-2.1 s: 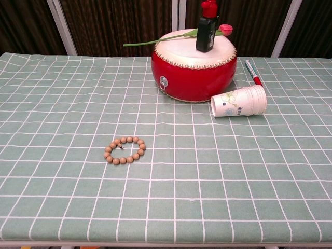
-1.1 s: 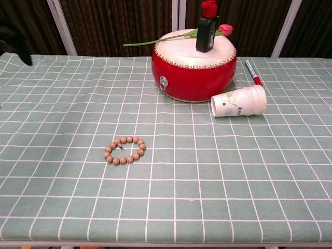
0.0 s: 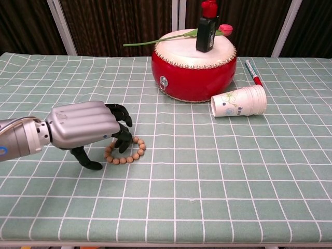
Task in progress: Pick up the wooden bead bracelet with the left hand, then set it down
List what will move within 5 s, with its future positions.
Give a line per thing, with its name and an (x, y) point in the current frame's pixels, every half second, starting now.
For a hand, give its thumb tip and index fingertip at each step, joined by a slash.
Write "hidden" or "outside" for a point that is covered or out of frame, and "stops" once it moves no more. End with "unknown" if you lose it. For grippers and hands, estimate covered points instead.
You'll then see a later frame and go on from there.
wooden bead bracelet: (125, 150) (123, 149) (120, 150) (119, 139) (119, 112) (117, 99) (109, 98) (105, 101) (108, 99) (111, 96) (109, 99)
black and silver robot hand: (101, 167)/(121, 151) (109, 163)/(113, 156) (110, 159)/(112, 152) (115, 131)/(115, 130) (116, 100)/(113, 113) (110, 72)/(112, 97) (108, 71)/(100, 95) (107, 80)/(94, 97) (102, 77)/(97, 97) (98, 76)/(104, 96) (104, 76)/(100, 98)

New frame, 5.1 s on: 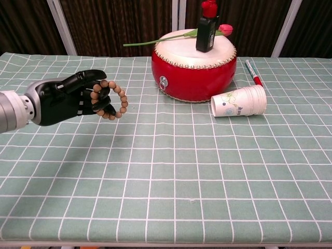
wooden bead bracelet: (109, 100) (106, 101) (112, 101) (116, 101) (112, 101) (108, 103) (108, 103) (107, 104) (108, 104) (112, 103) (115, 101)
black and silver robot hand: (106, 76)/(99, 98) (105, 79)/(95, 99) (108, 85)/(109, 99) (107, 82)/(118, 98) (104, 73)/(105, 99) (110, 85)/(98, 100) (108, 81)/(98, 101) (108, 86)/(96, 101) (106, 87)/(98, 102) (107, 88)/(106, 101) (109, 90)/(116, 99)

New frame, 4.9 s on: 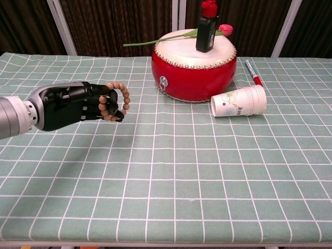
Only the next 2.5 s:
wooden bead bracelet: (114, 102) (116, 97) (114, 88) (120, 99) (140, 132) (140, 132)
black and silver robot hand: (109, 91)/(113, 101) (106, 87)/(128, 93) (107, 77)/(125, 87) (103, 97)/(113, 93) (79, 99)/(89, 68) outside

